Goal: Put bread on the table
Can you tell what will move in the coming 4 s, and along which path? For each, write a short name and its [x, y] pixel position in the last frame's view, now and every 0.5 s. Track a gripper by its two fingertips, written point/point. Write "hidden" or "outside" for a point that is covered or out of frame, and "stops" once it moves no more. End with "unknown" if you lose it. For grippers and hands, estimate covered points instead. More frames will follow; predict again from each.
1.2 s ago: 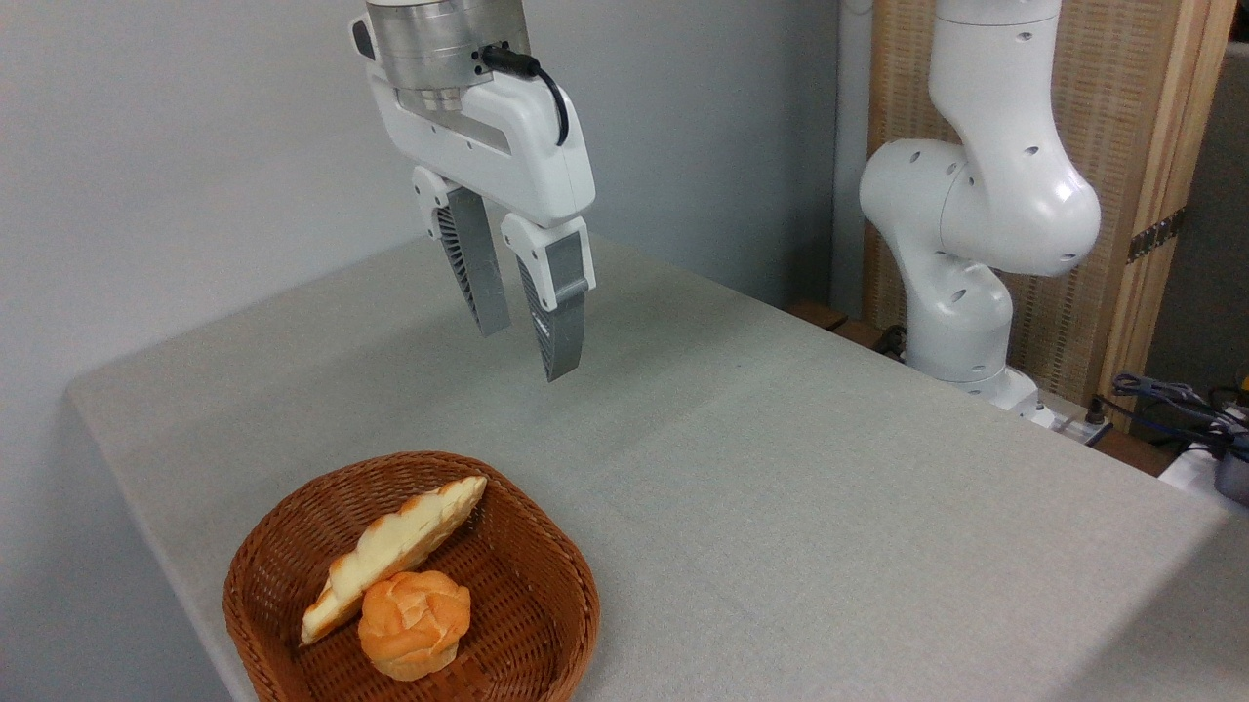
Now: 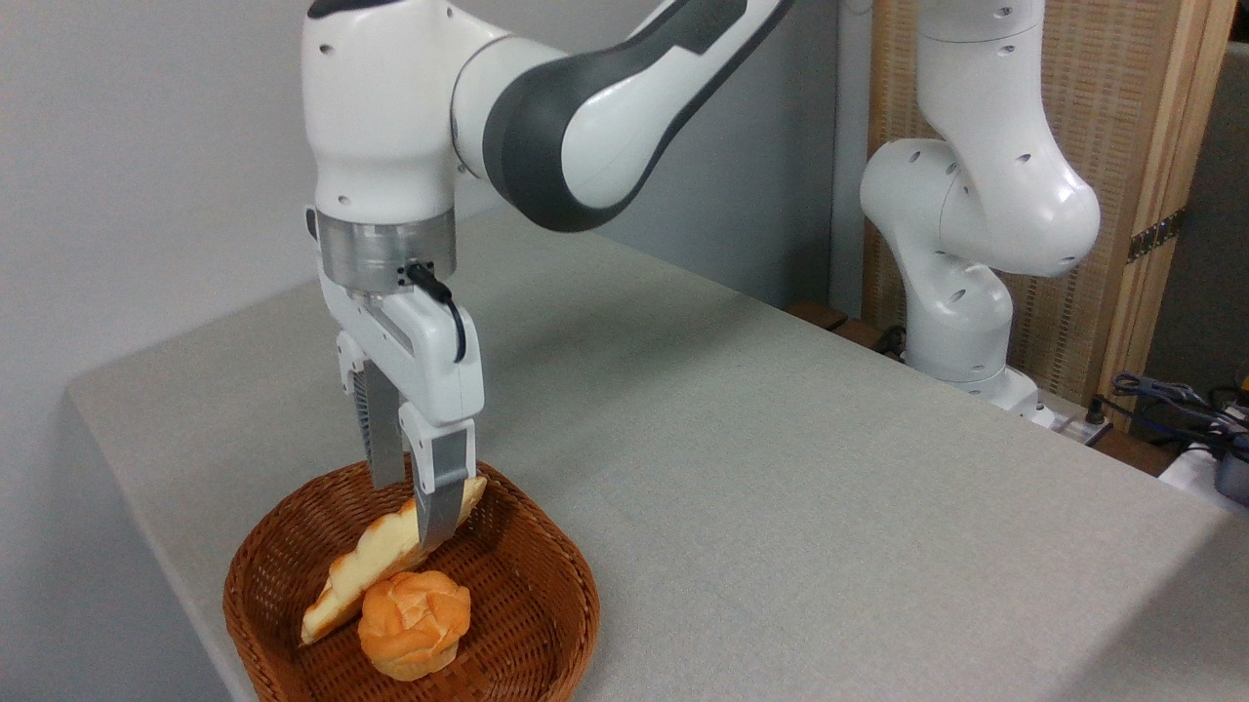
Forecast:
long pale bread loaf: [390, 554] [390, 554] [390, 555] [387, 546] [410, 508] [500, 449] [599, 400] [656, 416] [644, 450]
robot gripper: [384, 486]/[433, 544] [403, 499]/[444, 555] [416, 511]/[442, 548] [408, 494]/[428, 525] [422, 446]/[443, 475] [504, 390]/[525, 415] [584, 344]/[610, 374] [577, 335]/[632, 395] [552, 312]/[615, 369]

